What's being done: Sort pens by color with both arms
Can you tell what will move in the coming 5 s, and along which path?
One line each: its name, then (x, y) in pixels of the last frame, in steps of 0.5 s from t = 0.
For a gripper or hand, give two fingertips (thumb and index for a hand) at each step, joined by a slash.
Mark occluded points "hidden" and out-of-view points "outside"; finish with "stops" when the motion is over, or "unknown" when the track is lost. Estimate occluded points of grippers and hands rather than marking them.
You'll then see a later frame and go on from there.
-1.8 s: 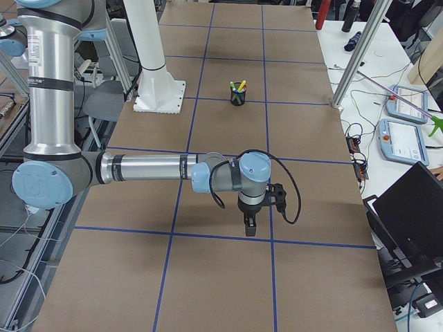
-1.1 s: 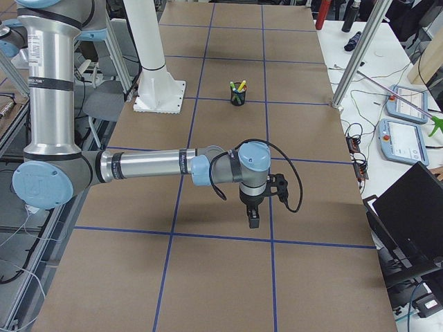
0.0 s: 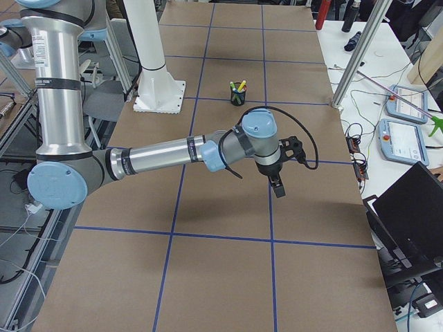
robot's left gripper: outside outside outside (273, 9)/(271, 13) (271, 14)/(270, 18) stops
robot's right gripper: (271, 174)/(279, 195) (277, 144)/(287, 164) (275, 110)/(279, 128) (264, 93)/(263, 109) (249, 87)/(247, 101) (243, 78)/(242, 89) (239, 75)/(241, 85) (237, 79)/(238, 85) (236, 82)/(237, 88) (235, 85)/(236, 90) (233, 87)/(234, 92)

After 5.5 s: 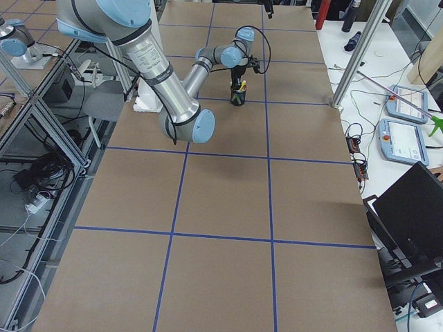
blue marker: (237, 95) (238, 92) (239, 89) (242, 87) (254, 87) (266, 88) (283, 103) (294, 115) (287, 116) stops
robot's right gripper: (233, 88)/(234, 93) (233, 89)/(234, 92) (233, 87)/(234, 89) (230, 77)/(231, 79) (236, 71)/(237, 74) (255, 81)/(255, 83) (279, 101)/(279, 103) (285, 110)/(285, 112) (277, 110)/(277, 113) (281, 99)/(280, 109) (297, 95)/(298, 108)

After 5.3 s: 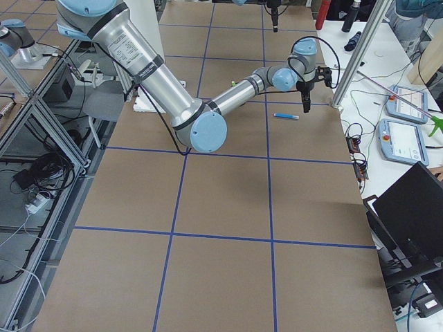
human hand on the left: outside outside outside (289, 4)/(287, 8) (283, 4)/(280, 8) (272, 3)/(269, 6) (270, 5)/(267, 8) (269, 5)/(267, 8) outside outside outside
human hand on the right: outside outside outside outside outside (306, 8)/(310, 13) (305, 8)/(309, 13) (302, 13)/(308, 17) (299, 13)/(306, 16) (296, 10)/(304, 13) (294, 8)/(301, 10)
robot's left gripper: (274, 25)/(275, 32) (277, 36)/(279, 46) (270, 56)/(273, 68) (250, 71)/(252, 84) (242, 75)/(243, 89) (241, 77)/(242, 91) (242, 78)/(242, 92) (243, 83)/(243, 94) stops
robot's right gripper: (303, 97)/(306, 111) (311, 99)/(314, 115) (312, 104)/(318, 120) (309, 106)/(316, 122) (308, 106)/(315, 123) stops

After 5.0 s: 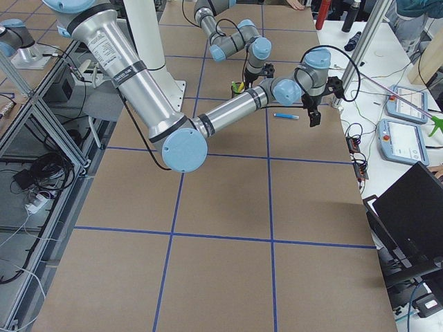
red and white marker: hidden hidden hidden (241, 91) (241, 85) (253, 80) (269, 78) hidden hidden hidden hidden
robot's left gripper: (245, 85)/(245, 93) (245, 86)/(245, 93) (245, 88)/(245, 91) (244, 86)/(244, 89) (244, 78)/(244, 80) (251, 65)/(251, 67) (268, 69)/(268, 71) (289, 81)/(289, 83) (298, 84)/(298, 85) (298, 88)/(298, 90) (296, 90)/(297, 92)

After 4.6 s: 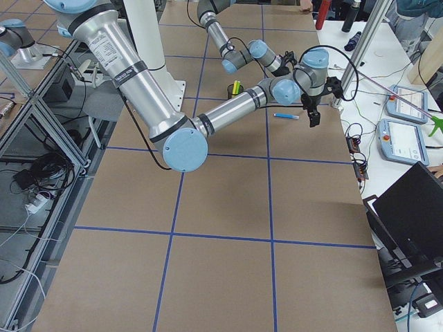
robot's left gripper: (298, 89)/(298, 91) (296, 90)/(296, 94) (293, 88)/(293, 96) (289, 84)/(289, 94) (276, 75)/(275, 85) (265, 58)/(263, 69) (261, 42)/(258, 52) (262, 32)/(257, 41) (269, 19)/(263, 27) (274, 7)/(267, 15) (275, 5)/(268, 12)
robot's right gripper: (305, 110)/(312, 126) (305, 110)/(312, 126) (306, 110)/(312, 127) (305, 110)/(312, 126) (304, 104)/(310, 120) (298, 87)/(303, 102) (286, 73)/(292, 86) (269, 65)/(274, 76) (258, 65)/(258, 74) (249, 69)/(246, 77) (246, 77)/(242, 83)

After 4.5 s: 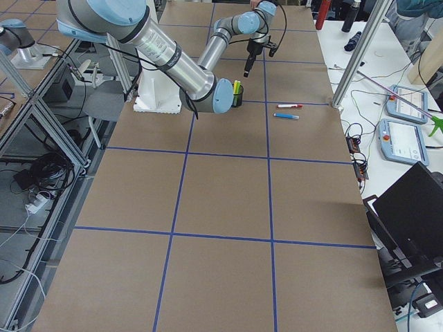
green highlighter: (236, 92) (236, 92) (236, 92) (236, 92) (236, 92) (236, 92) (236, 92) (235, 90) (246, 83) (260, 75) (275, 67)
robot's right gripper: (249, 69)/(246, 77) (246, 77)/(242, 83) (241, 79)/(239, 83) (240, 81)/(238, 84) (240, 82)/(238, 84) (239, 83)/(238, 84) (240, 82)/(239, 83) (239, 79)/(238, 80) (243, 70)/(242, 71) (253, 58)/(252, 60) (270, 53)/(270, 55)

